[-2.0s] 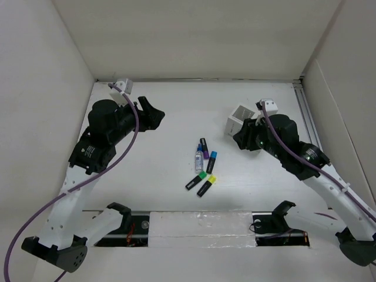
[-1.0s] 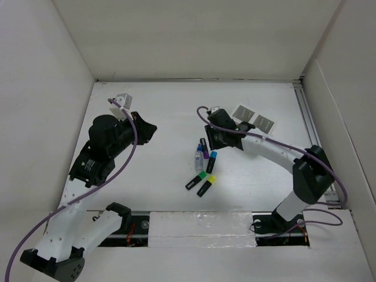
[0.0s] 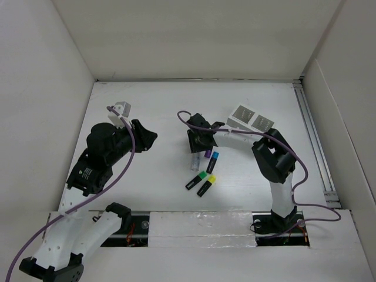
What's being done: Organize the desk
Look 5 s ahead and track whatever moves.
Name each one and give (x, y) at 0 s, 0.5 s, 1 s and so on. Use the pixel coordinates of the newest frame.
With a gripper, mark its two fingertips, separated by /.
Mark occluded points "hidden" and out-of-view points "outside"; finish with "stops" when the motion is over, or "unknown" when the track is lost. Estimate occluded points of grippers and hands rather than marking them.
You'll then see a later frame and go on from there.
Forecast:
clear spray bottle with blue cap: (196, 156) (194, 149) (260, 113) (272, 109) hidden hidden hidden (266, 127) stops
purple highlighter: (209, 147) (209, 147) (209, 147) (209, 147) (209, 147) (209, 147) (209, 147) (209, 147) (205, 146) (211, 129) (241, 103)
robot's left gripper: (149, 133)/(157, 134) (150, 133)/(157, 133) (156, 131)/(165, 132) (162, 135)/(171, 137) (166, 126)/(175, 128) (186, 128)/(196, 132) (170, 137)/(180, 139) (164, 141)/(175, 143) (164, 143)/(175, 146) (168, 144)/(179, 148) (174, 140)/(185, 143)
robot's right gripper: (193, 151)/(199, 150) (189, 141)/(193, 140) (264, 87)/(268, 89) (278, 97)/(282, 98) (268, 107)/(272, 109) (258, 102)/(271, 107) (214, 129)/(220, 129) (205, 140)/(215, 140) (205, 139)/(209, 140) (199, 122)/(203, 123) (255, 87)/(259, 89)

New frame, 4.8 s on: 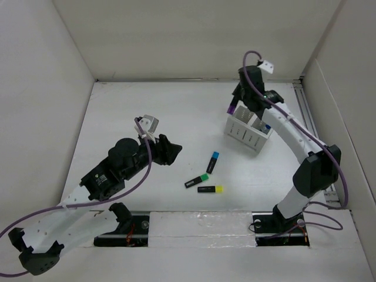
purple highlighter: (234, 104) (257, 102) (248, 110) hidden hidden (240, 117) (240, 117) (240, 117) (240, 117) (240, 117) hidden
blue highlighter: (212, 162) (212, 162) (212, 162) (212, 162) (212, 162) (212, 162) (213, 163) (214, 141) (253, 103) (247, 113) hidden
robot's left gripper: (171, 142)/(181, 146) (180, 132)/(191, 135) (180, 130)/(191, 132) (175, 130)/(186, 131) (175, 129)/(187, 132) (179, 130)/(190, 134) (180, 131)/(191, 135) (181, 131)/(192, 134) (183, 125)/(194, 126) (180, 124)/(191, 124) (177, 128)/(187, 128)
robot's right gripper: (237, 89)/(241, 92) (262, 87)/(266, 89) (251, 95)/(255, 96) (242, 102)/(250, 104) (226, 117)/(226, 117) (207, 150)/(220, 152) (212, 156)/(216, 157) (213, 131)/(218, 132) (258, 89)/(263, 91) (250, 98)/(255, 99) (240, 102)/(251, 104)

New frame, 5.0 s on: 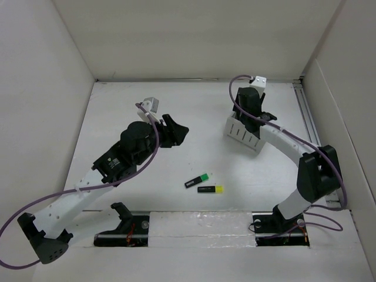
green highlighter: (196, 180) (196, 180) (196, 180) (196, 180) (196, 182) (193, 180) (192, 176) (226, 124) (243, 111) (249, 105) hidden
robot's left gripper: (177, 128)/(187, 128) (174, 130)/(185, 131) (170, 133)/(181, 135) (167, 142)/(177, 145) (163, 145)/(173, 148) (163, 146)/(172, 149) (161, 146)/(172, 149) (166, 145)/(176, 148) (175, 144)/(185, 145) (174, 143)/(183, 142) (175, 141)/(185, 141)
robot's right gripper: (240, 102)/(251, 104) (222, 132)/(222, 132) (201, 182)/(213, 182) (193, 177)/(205, 180) (196, 173)/(206, 177) (192, 172)/(198, 173) (191, 168)/(195, 169) (222, 115)/(227, 117) (257, 87)/(261, 89) (252, 92)/(256, 93) (238, 104)/(244, 106)

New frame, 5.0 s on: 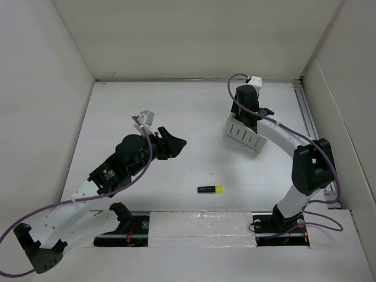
yellow highlighter: (210, 189) (210, 189) (210, 189) (210, 189) (210, 189) (210, 188) (209, 186) (212, 138) (234, 116) (254, 101) (248, 105)
robot's left gripper: (175, 141)/(185, 141) (180, 135)/(191, 137) (171, 128)/(184, 131) (175, 130)/(187, 133) (176, 129)/(189, 131) (172, 128)/(185, 130) (168, 125)/(181, 127) (173, 121)/(186, 122) (187, 122)/(201, 123) (186, 128)/(199, 127) (184, 127)/(197, 127)
robot's right gripper: (237, 104)/(245, 106) (234, 110)/(234, 110) (218, 177)/(231, 178) (206, 192)/(222, 194) (203, 186)/(218, 189) (202, 179)/(212, 179) (207, 182)/(212, 182) (210, 125)/(215, 125) (252, 89)/(256, 91) (256, 91)/(260, 93) (251, 92)/(256, 94)

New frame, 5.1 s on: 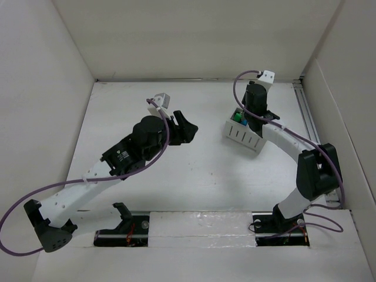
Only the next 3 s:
yellow highlighter: (246, 106) hidden hidden (243, 116) stops
robot's left gripper: (184, 127)/(197, 127) (183, 125)/(196, 126) (183, 124)/(197, 125) (187, 121)/(201, 123) (184, 131)/(197, 134) (181, 139)/(194, 142) (172, 140)/(184, 138)
robot's right gripper: (250, 92)/(255, 93) (250, 98)/(255, 99) (242, 105)/(249, 106) (240, 89)/(259, 92) (218, 148)/(218, 148) (206, 196)/(206, 196) (202, 199)/(208, 194)

